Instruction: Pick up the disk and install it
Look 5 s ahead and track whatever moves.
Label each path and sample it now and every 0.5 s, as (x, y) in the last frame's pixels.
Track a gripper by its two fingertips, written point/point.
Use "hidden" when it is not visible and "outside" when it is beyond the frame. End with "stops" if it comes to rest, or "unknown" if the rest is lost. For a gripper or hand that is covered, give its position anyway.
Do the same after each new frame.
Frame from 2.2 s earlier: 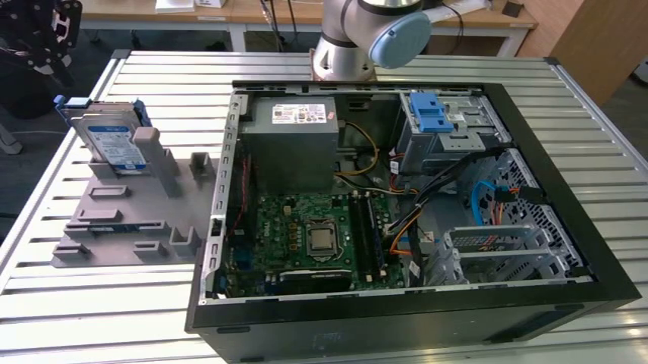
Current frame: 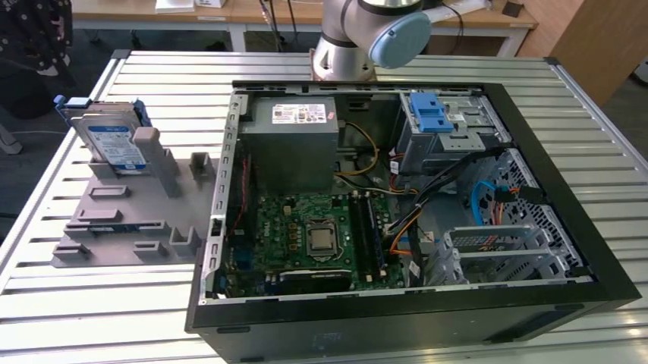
gripper: (70, 88)/(70, 88) (71, 88)/(70, 88) (78, 83)/(67, 94) (81, 80)/(64, 99) (83, 82)/(65, 104) (84, 87)/(67, 109) (85, 89)/(69, 111) (86, 93)/(71, 115) (87, 95)/(72, 117) (88, 99)/(74, 121) (90, 102)/(76, 124)

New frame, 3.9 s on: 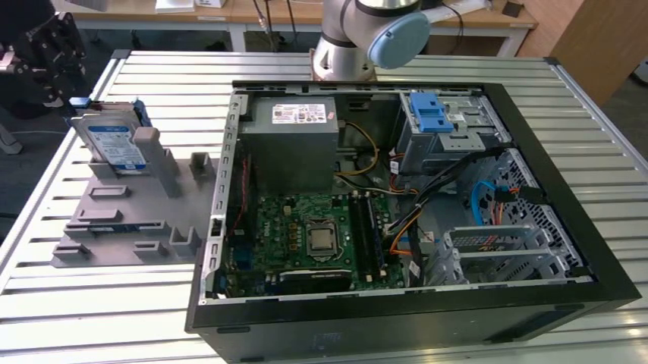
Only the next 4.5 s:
gripper: (86, 95)/(72, 117) (88, 98)/(73, 120) (90, 101)/(76, 124) (92, 104)/(78, 125) (93, 107)/(81, 125) (94, 110)/(83, 128) (95, 112)/(84, 131) (95, 115)/(85, 133) (96, 116)/(85, 134) (93, 121)/(87, 133)

